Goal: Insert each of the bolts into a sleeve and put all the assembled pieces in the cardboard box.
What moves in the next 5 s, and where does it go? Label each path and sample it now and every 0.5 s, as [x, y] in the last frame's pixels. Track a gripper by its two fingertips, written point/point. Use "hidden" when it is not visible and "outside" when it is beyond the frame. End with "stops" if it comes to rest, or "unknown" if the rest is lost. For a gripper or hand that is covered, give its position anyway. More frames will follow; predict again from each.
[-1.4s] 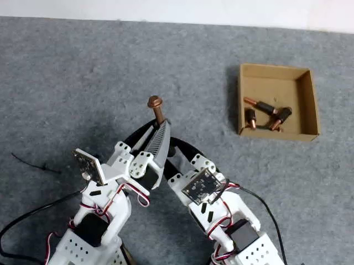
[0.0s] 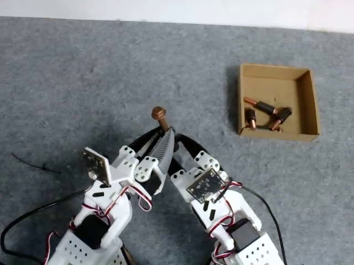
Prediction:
copper bolt: [164, 124] [173, 127] [182, 130] [192, 129] [202, 123] hidden hidden hidden hidden hidden [272, 100]
black sleeve: [173, 144] [179, 141] [184, 138] [193, 132] [202, 126] hidden hidden hidden hidden hidden [273, 98]
left gripper: [162, 127]/[172, 128] [161, 127]/[177, 130] [160, 127]/[181, 133] [155, 125]/[178, 129] [145, 121]/[166, 120] [144, 120]/[159, 120] [144, 120]/[152, 121] [143, 121]/[145, 122] [137, 127]/[140, 129] [132, 132]/[134, 135] [122, 149]/[125, 151]
right gripper: [164, 144]/[176, 135] [171, 140]/[183, 131] [177, 135]/[189, 128] [185, 129]/[198, 122] [200, 120]/[213, 115] [225, 110]/[237, 108] [249, 101]/[261, 102] [266, 95]/[277, 98] [250, 107]/[265, 109] [235, 119]/[253, 119] [224, 133]/[244, 133]

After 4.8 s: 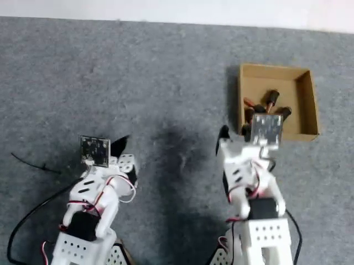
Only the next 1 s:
left gripper: [129, 136]/[131, 139] [113, 169]/[116, 170] [97, 181]/[101, 181]
right gripper: [225, 126]/[246, 126] [222, 144]/[241, 144] [220, 171]/[227, 174]

